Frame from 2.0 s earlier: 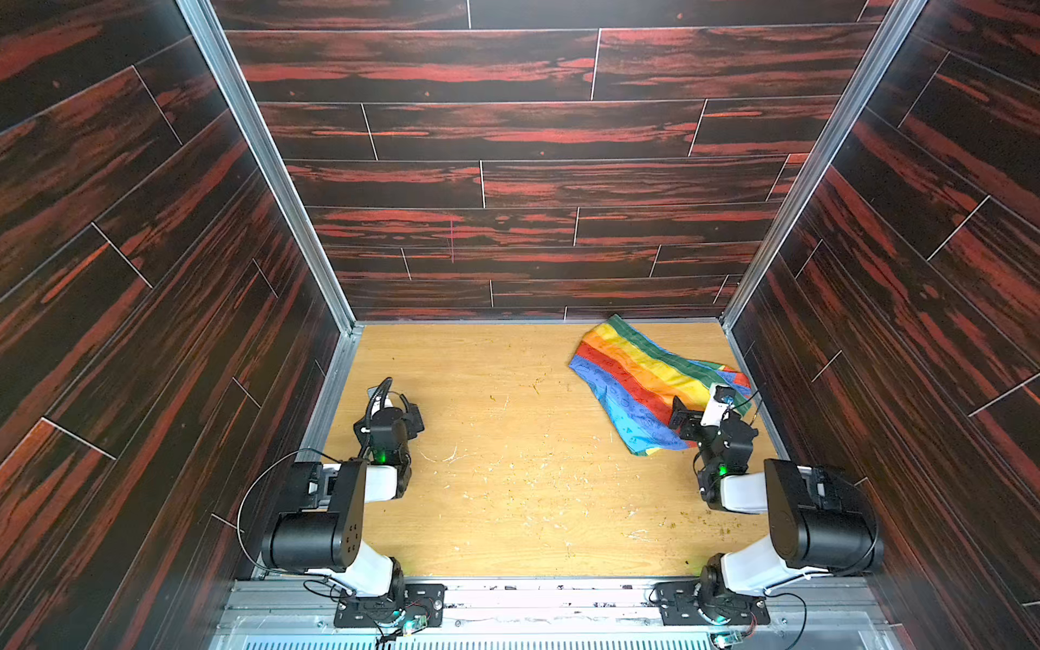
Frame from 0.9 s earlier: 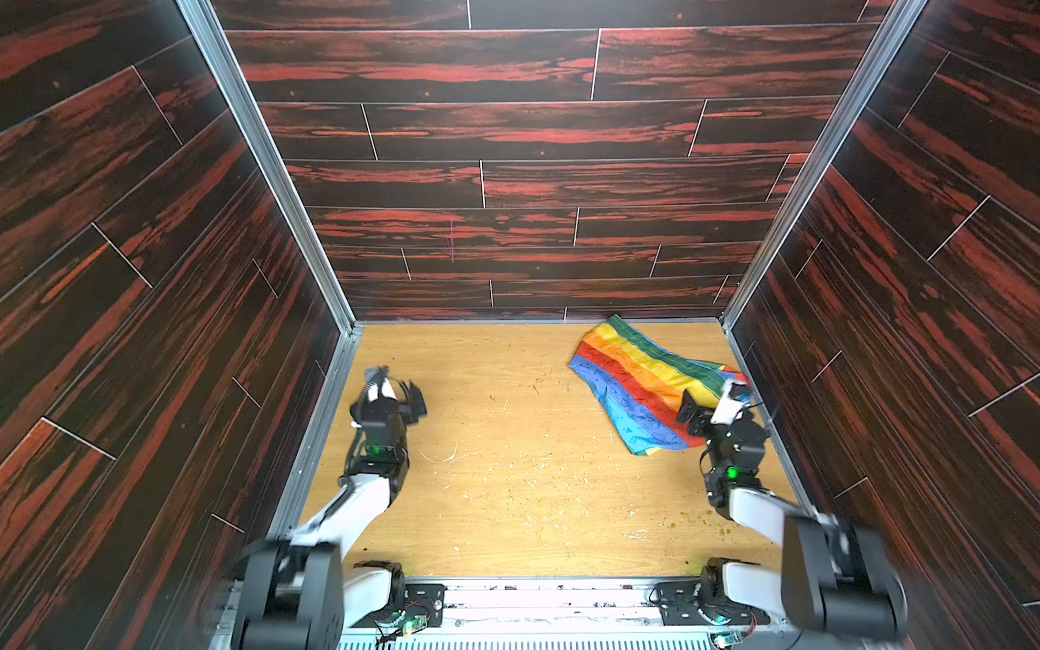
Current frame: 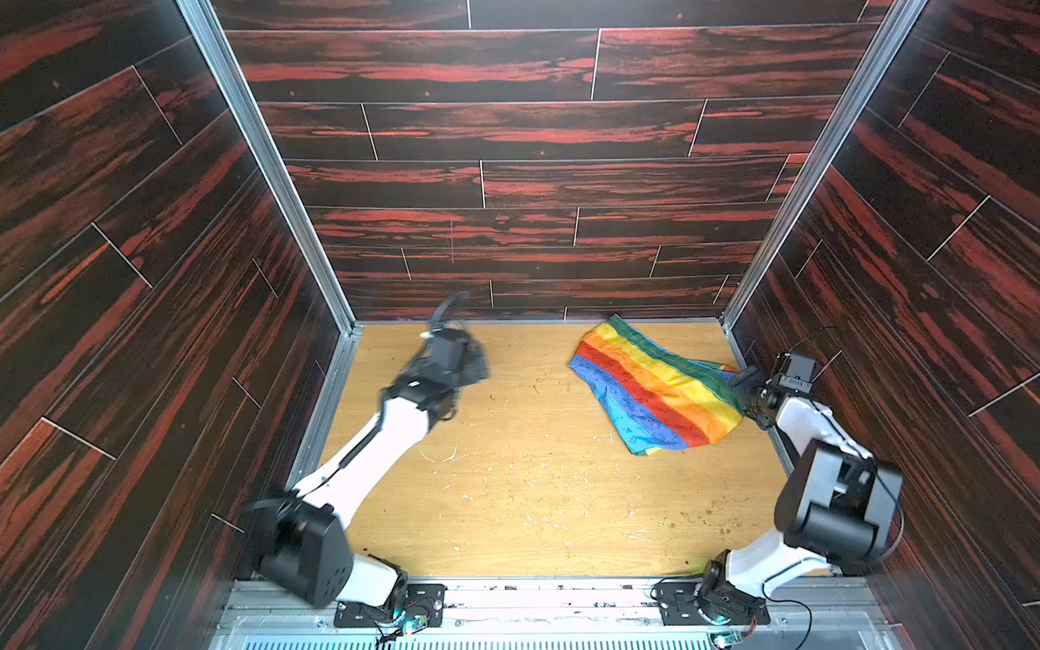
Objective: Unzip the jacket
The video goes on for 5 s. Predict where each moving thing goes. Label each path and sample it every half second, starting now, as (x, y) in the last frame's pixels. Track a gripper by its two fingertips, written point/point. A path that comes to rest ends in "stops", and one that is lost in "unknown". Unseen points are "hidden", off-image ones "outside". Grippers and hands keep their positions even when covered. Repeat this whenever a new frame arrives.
rainbow striped hooded jacket: (658, 388) (658, 388) (658, 388) (658, 388) (658, 388) (658, 388) (658, 387) (656, 387) (645, 388) (591, 422) (591, 422)
robot's left gripper: (435, 363)/(477, 354) (547, 357)/(588, 363) (573, 358)/(614, 368) (572, 359)/(613, 370) (572, 359)/(613, 370) (572, 360)/(612, 370) (570, 359)/(610, 368) (548, 360)/(588, 364) (466, 352)/(506, 343) (486, 362)/(523, 358) (499, 377)/(531, 383)
robot's right gripper: (735, 380)/(756, 408) (742, 390)/(757, 417) (734, 393)/(747, 419) (733, 396)/(741, 414) (737, 401)/(739, 407) (737, 402)/(738, 403) (738, 394)/(741, 398) (722, 387)/(722, 387) (570, 436)/(570, 436) (581, 438)/(615, 436) (623, 428)/(652, 441)

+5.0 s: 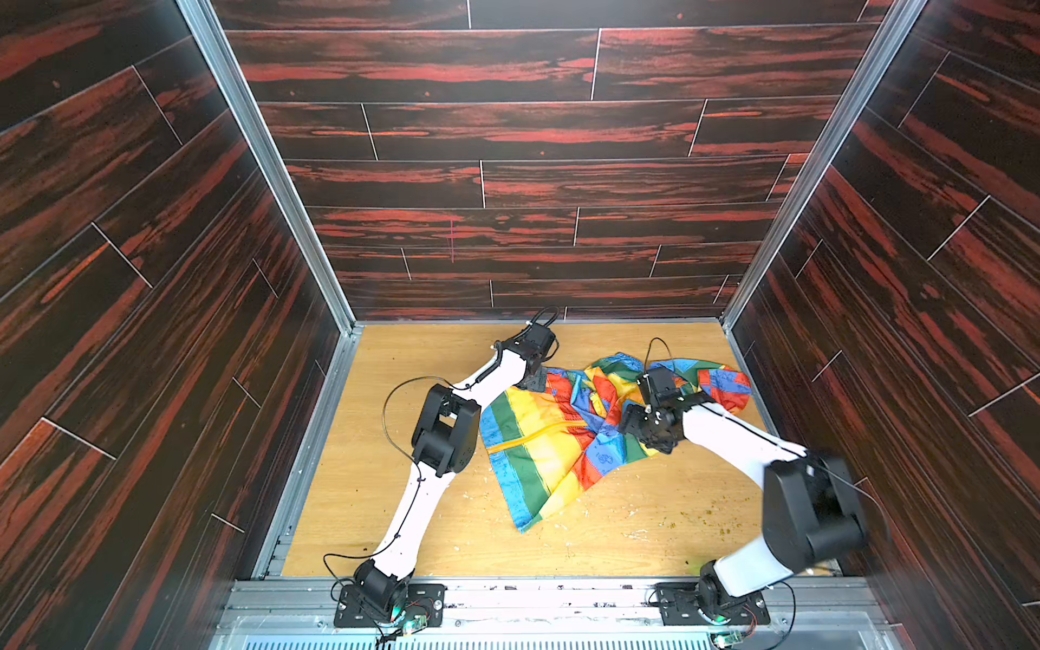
rainbow striped hooded jacket: (591, 422) (576, 433) (550, 437) (540, 439) (540, 439) (552, 432) (561, 447) stops
robot's left gripper: (499, 377)/(531, 383) (504, 401)/(506, 402) (498, 466)/(499, 466) (439, 417)/(479, 412) (442, 403)/(480, 399) (463, 405)/(501, 402) (467, 398)/(501, 389) (440, 402)/(472, 385) (442, 402)/(472, 385) (444, 402)/(474, 385) (451, 401)/(483, 388)
robot's right gripper: (623, 428)/(652, 441) (623, 431)/(632, 435) (590, 407)/(593, 408) (591, 391)/(617, 397) (565, 459)/(588, 459) (629, 468)/(637, 470) (579, 406)/(599, 401) (546, 408)/(561, 398) (544, 416)/(558, 405) (544, 416)/(555, 407) (570, 405)/(570, 405)

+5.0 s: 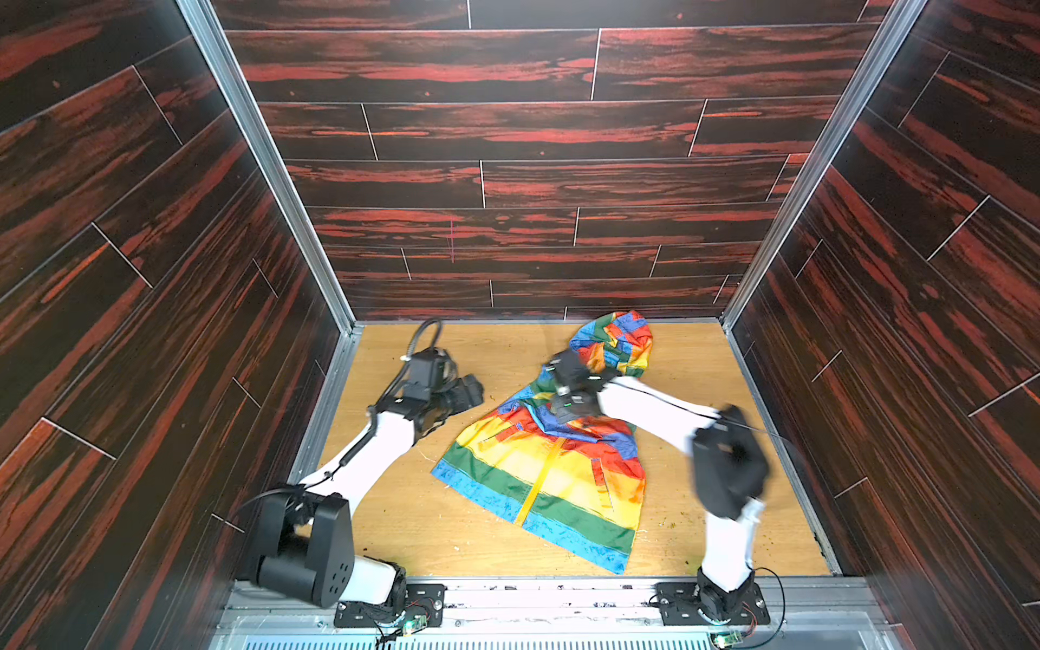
robot's left gripper: (451, 401)/(483, 388) (542, 395)/(575, 403) (554, 404)/(577, 409) (550, 403)/(566, 403) (563, 408)/(566, 408) (548, 381)/(549, 381) (495, 370)/(496, 370) (499, 373)/(500, 373) (498, 374)/(499, 374) (443, 345)/(444, 345) (394, 340)/(396, 339)
robot's right gripper: (570, 405)/(570, 405) (681, 461)/(681, 462) (704, 449)/(719, 467) (707, 428)/(725, 442) (708, 432)/(726, 446) (711, 435)/(730, 450) (703, 428)/(731, 444) (698, 427)/(728, 438) (696, 429)/(706, 433) (726, 426)/(726, 427) (771, 439)/(772, 439)

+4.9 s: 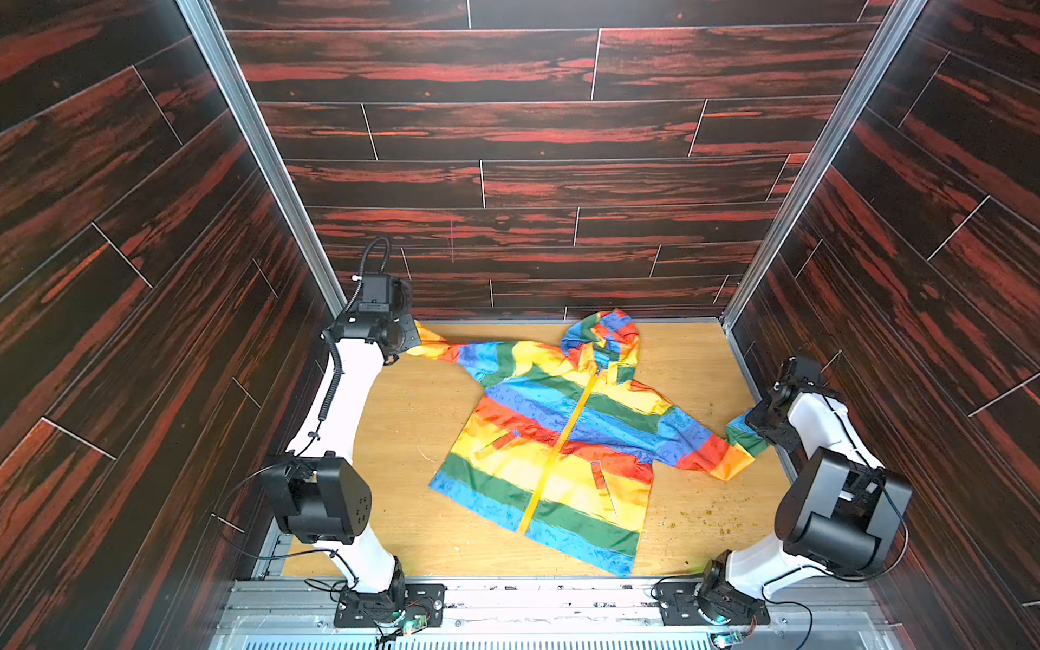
robot's left gripper: (399, 339)/(401, 339) (362, 368)/(364, 367) (339, 383)/(341, 382) (360, 381)/(362, 380) (295, 400)/(325, 375) (372, 409)/(411, 397) (348, 453)/(382, 434) (329, 399)/(359, 385) (319, 417)/(352, 392) (339, 441)/(367, 422) (347, 422)/(364, 411)
robot's right gripper: (765, 434)/(766, 434) (780, 447)/(781, 447) (774, 432)/(774, 432) (779, 436)/(779, 436) (752, 414)/(778, 432) (655, 394)/(678, 402) (627, 404)/(648, 409) (625, 403)/(645, 408) (614, 405)/(634, 409) (593, 408)/(612, 408) (592, 408)/(610, 408)

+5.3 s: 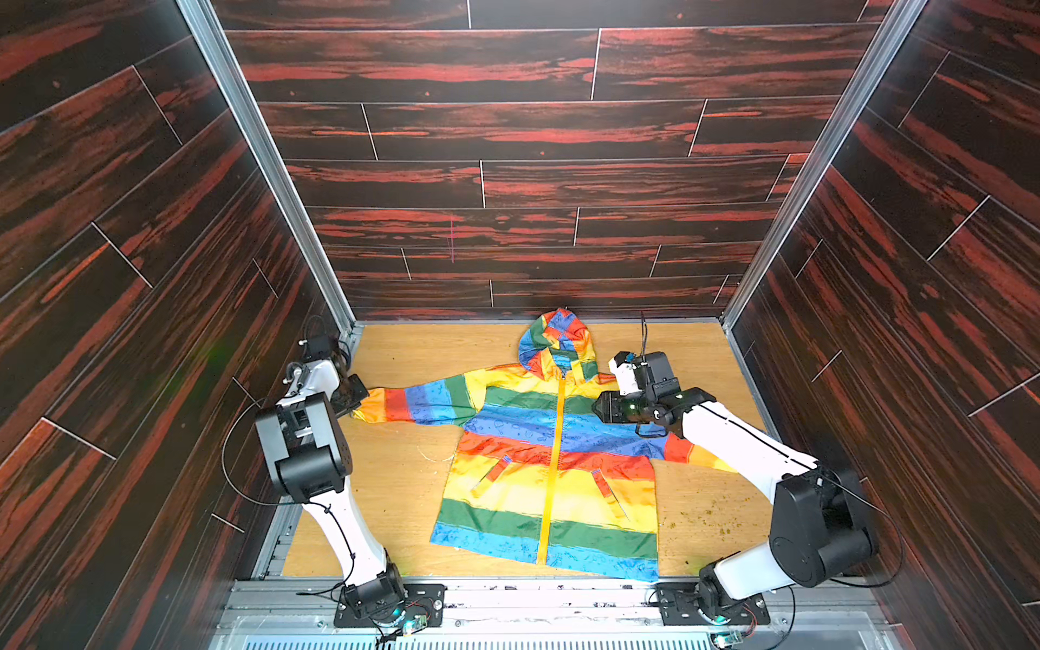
robot's left gripper: (351, 409)/(353, 408) (335, 420)/(336, 419) (298, 394)/(336, 379) (347, 405)/(369, 397) (370, 417)/(371, 416) (361, 438)/(362, 438) (356, 478)/(363, 473) (407, 388)/(430, 377) (449, 408)/(468, 402) (444, 413)/(461, 407) (430, 442)/(448, 435)
robot's right gripper: (592, 408)/(610, 408) (592, 406)/(609, 406) (593, 406)/(610, 407) (615, 403)/(632, 406) (607, 404)/(624, 407) (601, 404)/(616, 406) (616, 403)/(633, 408) (619, 405)/(626, 406) (612, 408)/(617, 409) (616, 402)/(621, 404) (616, 414)/(623, 415)

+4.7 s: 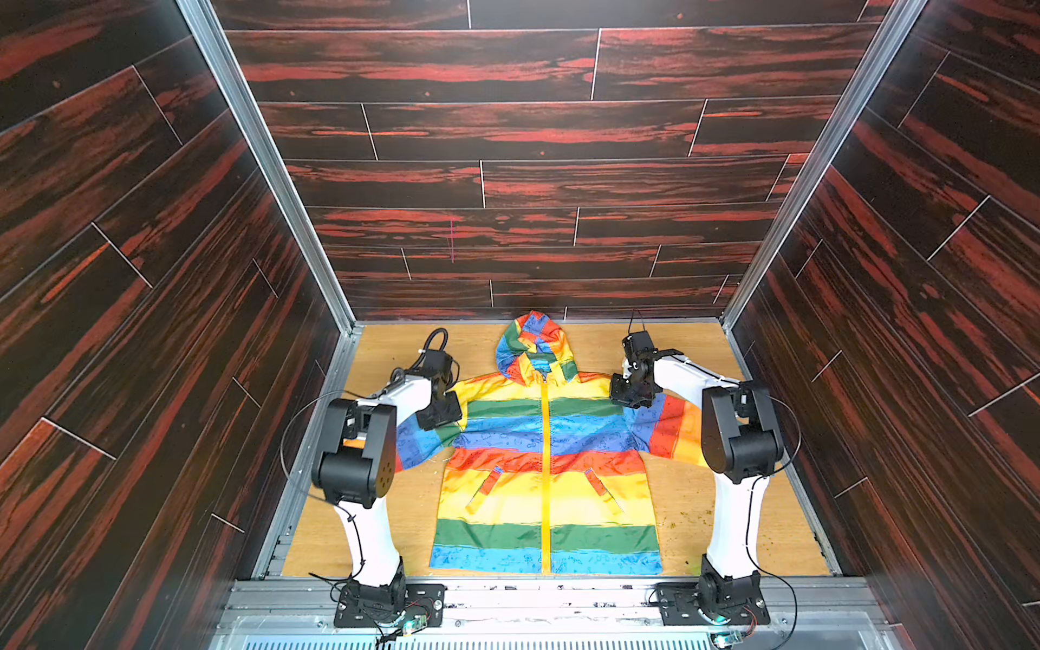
robot's left gripper: (436, 425)/(453, 419) (432, 431)/(455, 422) (505, 372)/(526, 367) (524, 379)/(540, 377) (529, 384)/(542, 382) (535, 387)/(542, 386) (540, 387)/(540, 387) (548, 376)/(549, 376) stops
robot's right gripper: (615, 403)/(621, 405) (611, 414)/(623, 417) (625, 349)/(648, 355) (631, 329)/(653, 334) (603, 357)/(619, 362) (600, 362)/(615, 367) (600, 369)/(614, 375) (601, 360)/(614, 364) (583, 375)/(591, 379) (577, 371)/(584, 375) (570, 382)/(575, 385)

